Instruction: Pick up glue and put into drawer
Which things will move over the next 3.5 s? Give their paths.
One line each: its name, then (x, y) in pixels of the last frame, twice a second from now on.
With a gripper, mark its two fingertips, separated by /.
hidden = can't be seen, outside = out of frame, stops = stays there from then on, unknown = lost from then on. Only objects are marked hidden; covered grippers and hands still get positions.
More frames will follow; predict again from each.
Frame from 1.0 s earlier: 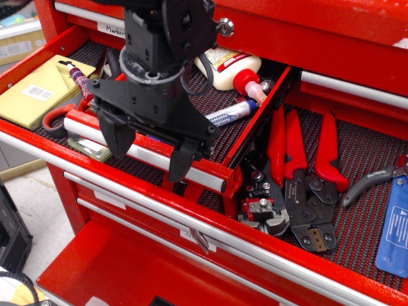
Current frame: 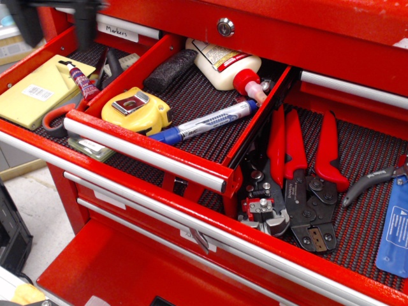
small purple glue tube: (82, 82) (82, 82) (82, 82) (82, 82) (82, 82) (93, 55) (109, 11) (189, 44)
black robot gripper: (34, 47)/(85, 50) (39, 48)/(90, 51) (61, 54)/(106, 56) (63, 71)/(103, 72) (65, 89)/(100, 89) (82, 62)/(106, 64) (103, 17)/(121, 20) (178, 48)/(201, 49)

